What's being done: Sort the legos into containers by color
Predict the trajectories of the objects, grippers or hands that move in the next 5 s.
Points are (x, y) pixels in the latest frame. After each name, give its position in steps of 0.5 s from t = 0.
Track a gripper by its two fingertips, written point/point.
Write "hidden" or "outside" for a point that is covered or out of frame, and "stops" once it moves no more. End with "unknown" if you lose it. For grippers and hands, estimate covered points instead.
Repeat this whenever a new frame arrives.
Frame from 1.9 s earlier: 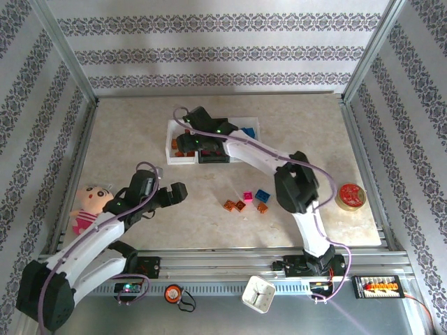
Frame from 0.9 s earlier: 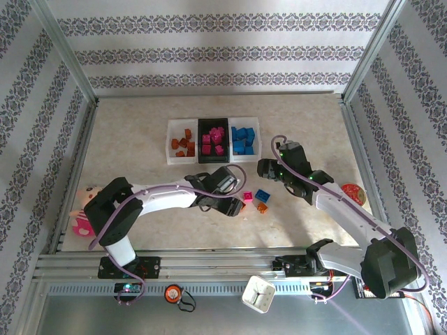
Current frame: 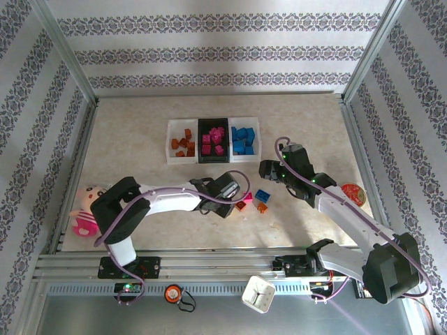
orange lego brick: (262, 207) (262, 207) (262, 207) (262, 207) hidden hidden hidden hidden (182, 149) stops
robot's left gripper: (222, 204)/(228, 208) (185, 161)/(192, 162) (176, 133)/(184, 132) (171, 135)/(188, 133) (172, 176)/(189, 172) (165, 187)/(185, 181) (162, 194)/(182, 188) (163, 196)/(183, 190) (184, 195)/(206, 196) (227, 200)/(243, 209) (236, 203)/(245, 210)
robot's right gripper: (264, 166)/(280, 168) (263, 167)/(279, 169) (260, 171)/(276, 172) (254, 199)/(268, 198) (258, 210)/(266, 208) (246, 196)/(250, 195) (189, 144)/(193, 143) (176, 130)/(187, 129) (204, 139)/(217, 138) (260, 155)/(274, 158) (269, 156)/(284, 160)

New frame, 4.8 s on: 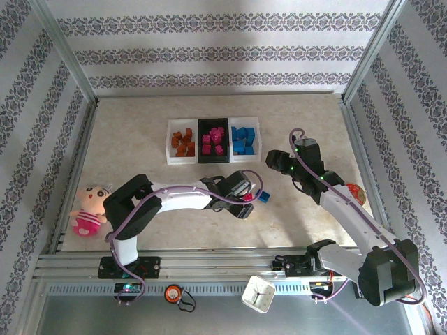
pink lego brick: (247, 196) (247, 196) (247, 196) (247, 196) (247, 196) (247, 196) hidden hidden hidden (210, 144) (210, 144)
robot's left gripper: (235, 201)/(247, 210) (230, 202)/(235, 206) (186, 149)/(192, 149) (183, 128)/(192, 127) (176, 132)/(195, 127) (173, 169)/(193, 165) (167, 173)/(188, 168) (163, 175)/(184, 170) (162, 181)/(183, 176) (162, 181)/(182, 176) (163, 185)/(183, 180)
robot's right gripper: (270, 156)/(284, 160) (269, 156)/(284, 160) (268, 161)/(282, 165) (265, 167)/(280, 170) (252, 182)/(267, 183) (237, 190)/(251, 187) (242, 196)/(250, 193) (222, 167)/(228, 165) (205, 137)/(212, 136) (209, 141)/(226, 138) (250, 183)/(267, 181)

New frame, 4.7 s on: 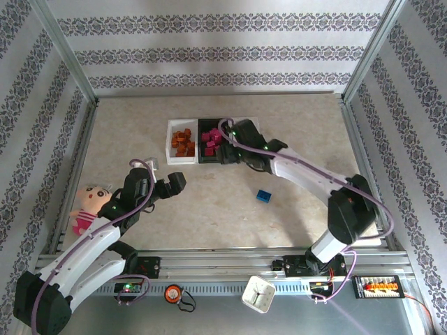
blue lego brick: (263, 196) (263, 196) (260, 200) hidden hidden hidden (242, 135) stops
robot's left gripper: (162, 182)/(183, 177) (163, 186)/(184, 181) (163, 187)/(184, 182) (163, 187)/(184, 182) (163, 187)/(184, 182) (163, 182)/(184, 177) (145, 159)/(170, 153) (126, 151)/(151, 148) (134, 164)/(157, 164) (127, 158)/(151, 157) (128, 157)/(152, 156)
robot's right gripper: (222, 153)/(239, 149) (252, 188)/(270, 186) (248, 199)/(263, 196) (253, 200)/(259, 199) (248, 145)/(254, 145) (242, 137)/(258, 134) (251, 136)/(276, 136) (258, 138)/(283, 139) (270, 135)/(296, 139) (290, 145)/(316, 146) (290, 154)/(314, 155)

